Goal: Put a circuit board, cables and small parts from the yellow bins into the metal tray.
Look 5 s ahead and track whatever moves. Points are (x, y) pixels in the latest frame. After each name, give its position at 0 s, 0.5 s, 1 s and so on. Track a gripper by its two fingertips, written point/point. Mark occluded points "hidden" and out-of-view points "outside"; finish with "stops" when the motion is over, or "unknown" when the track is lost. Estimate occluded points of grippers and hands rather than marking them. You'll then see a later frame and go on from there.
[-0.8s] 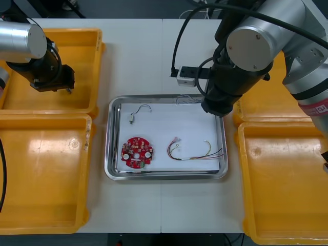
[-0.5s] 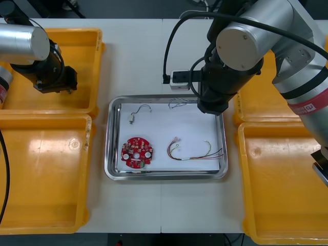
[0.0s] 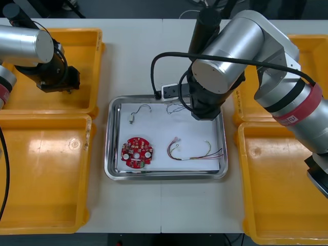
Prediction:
black and white twisted wire bundle: (190, 109) (187, 113) (178, 116) (180, 118) stops
small metal part with short wire: (68, 89) (68, 89) (68, 90) (66, 88) (55, 84) (52, 79) (66, 75) (78, 76) (94, 81) (112, 90) (135, 105)
left gripper: (64, 89)/(75, 87) (67, 89)/(71, 88) (67, 89)/(71, 89) (64, 87)/(68, 87) (53, 83)/(58, 83) (50, 78)/(55, 79) (63, 74)/(68, 75) (76, 75)/(81, 75) (92, 80)/(96, 81) (110, 89)/(115, 90) (134, 104)/(138, 104)
right gripper: (202, 110)/(202, 113) (199, 113)/(199, 116) (192, 117)/(192, 120) (194, 118)/(194, 121) (195, 118)/(196, 123) (197, 117)/(198, 126) (208, 111)/(209, 123) (220, 96)/(220, 108) (242, 92)/(244, 103) (266, 93)/(270, 105) (293, 106)/(296, 117)

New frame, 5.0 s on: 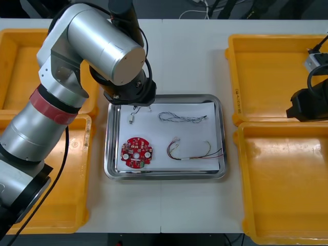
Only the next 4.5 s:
small metal part with short wire: (135, 105) (137, 110) (139, 115) stops
left gripper: (134, 104)/(138, 104) (135, 107)/(139, 108) (137, 111)/(141, 111) (134, 112)/(144, 112) (130, 109)/(143, 109) (103, 97)/(117, 95) (67, 91)/(80, 89) (39, 100)/(53, 98) (22, 109)/(36, 106) (14, 115)/(28, 112)
right gripper: (293, 106)/(296, 117) (304, 116)/(308, 127) (315, 126)/(319, 137) (316, 128)/(320, 140) (315, 123)/(318, 135) (314, 122)/(318, 134) (313, 123)/(316, 135) (314, 128)/(317, 140) (313, 130)/(317, 142) (310, 131)/(314, 143)

